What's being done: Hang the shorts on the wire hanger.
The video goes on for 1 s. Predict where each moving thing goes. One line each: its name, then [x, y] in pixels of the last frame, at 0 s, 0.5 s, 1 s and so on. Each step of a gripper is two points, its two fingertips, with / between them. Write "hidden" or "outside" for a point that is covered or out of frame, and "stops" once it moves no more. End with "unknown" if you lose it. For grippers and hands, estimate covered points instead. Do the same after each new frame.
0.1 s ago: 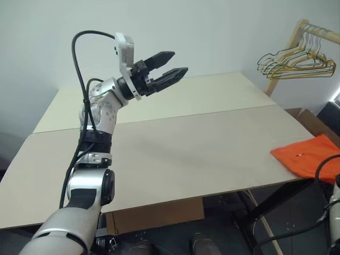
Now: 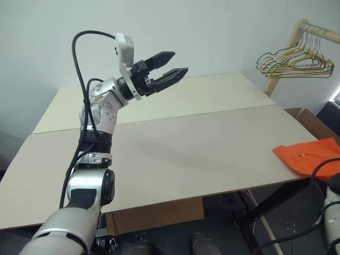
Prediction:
left gripper: [175, 53]/[188, 69] [169, 73]/[181, 90] [162, 92]/[174, 112]

